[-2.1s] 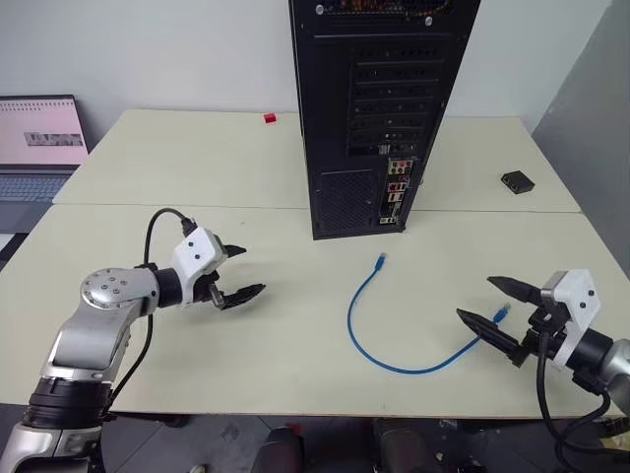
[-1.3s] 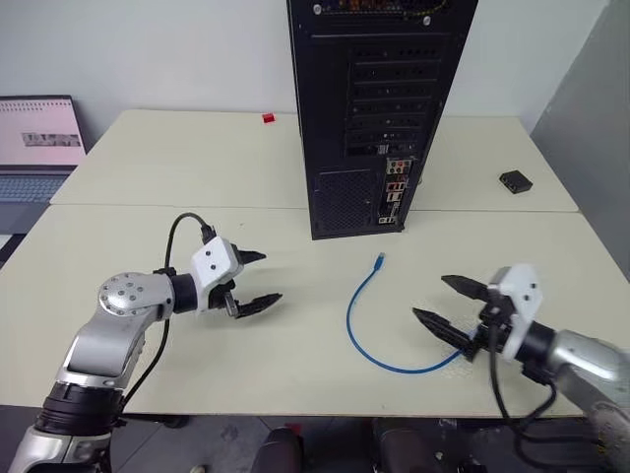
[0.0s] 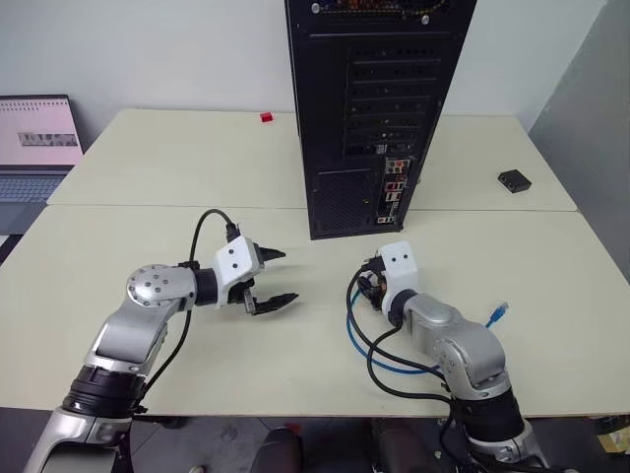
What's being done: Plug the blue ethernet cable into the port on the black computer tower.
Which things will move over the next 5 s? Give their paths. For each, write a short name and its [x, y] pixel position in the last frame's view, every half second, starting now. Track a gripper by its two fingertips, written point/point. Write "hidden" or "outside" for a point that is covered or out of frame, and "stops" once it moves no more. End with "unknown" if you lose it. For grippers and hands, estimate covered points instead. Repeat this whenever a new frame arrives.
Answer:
blue ethernet cable: [415, 329] [437, 337] [431, 339] [428, 341] [428, 341] [431, 341] [440, 337] [445, 331] [446, 330] [445, 330] [455, 330]
left gripper: [286, 254]/[299, 295] [286, 253]/[298, 294] [299, 262]/[305, 294] [310, 273]/[311, 293] [313, 284]/[312, 293] [318, 282]/[317, 291] [333, 265]/[328, 278] [338, 251]/[332, 265] [337, 251]/[332, 264] [334, 248]/[332, 265] [322, 228]/[335, 262]
right gripper: [372, 273]/[363, 279] [368, 277]/[362, 281] [352, 286]/[349, 291] [343, 292]/[341, 297] [341, 292]/[338, 300] [348, 283]/[341, 301] [355, 257]/[341, 277] [347, 262]/[332, 278] [343, 262]/[329, 276] [344, 263]/[338, 270] [360, 255]/[354, 261]

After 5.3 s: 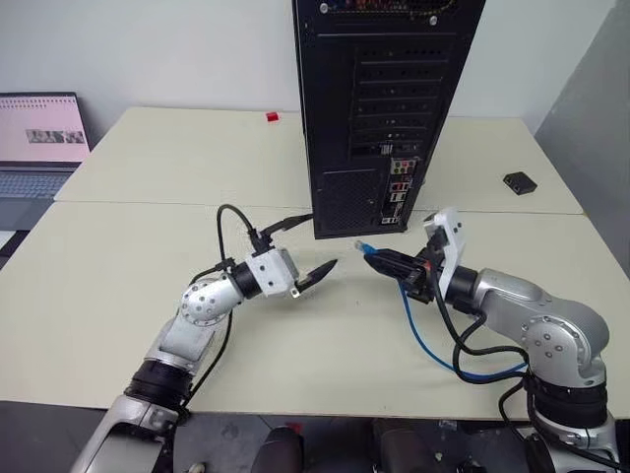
blue ethernet cable: [461, 330] [467, 320] [472, 311] [478, 304] [488, 304] [485, 303] [483, 301] [482, 301] [480, 300] [476, 297] [471, 299]
left gripper: [314, 216]/[338, 260] [320, 212]/[356, 252] [323, 208]/[363, 245] [336, 201]/[375, 236] [349, 196]/[385, 233] [346, 195]/[379, 231] [343, 193]/[376, 230] [341, 195]/[377, 230] [337, 196]/[373, 230] stops
right gripper: [370, 250]/[363, 256] [380, 232]/[373, 236] [385, 217]/[379, 222] [397, 202]/[391, 207] [410, 200]/[403, 204] [402, 199]/[395, 203] [400, 197]/[393, 201] [399, 197]/[392, 201] [396, 196]/[389, 199] [393, 190]/[386, 194] [386, 197]/[379, 201]

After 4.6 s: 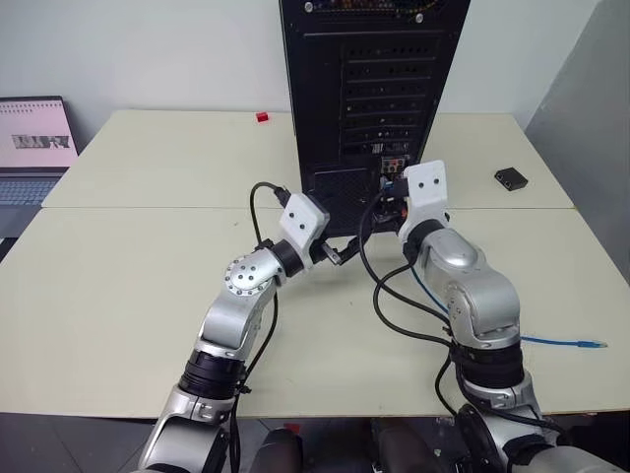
blue ethernet cable: [475, 297] [471, 298] [471, 297] [470, 296] [471, 297] [470, 296] [470, 296] stops
left gripper: [337, 194]/[372, 229] [336, 195]/[370, 230] [336, 195]/[370, 230] [337, 195]/[371, 229] [337, 195]/[371, 229] [337, 195]/[371, 229] [337, 195]/[371, 229] [337, 195]/[371, 229] [338, 194]/[372, 229] [338, 192]/[371, 229] [325, 191]/[354, 228]
right gripper: [392, 189]/[385, 193] [387, 196]/[380, 200] [391, 192]/[384, 196] [392, 191]/[385, 195] [395, 193]/[388, 197] [394, 193]/[388, 197] [394, 191]/[387, 195] [394, 191]/[387, 195] [392, 190]/[385, 194] [386, 187]/[378, 191] [409, 192]/[387, 202]

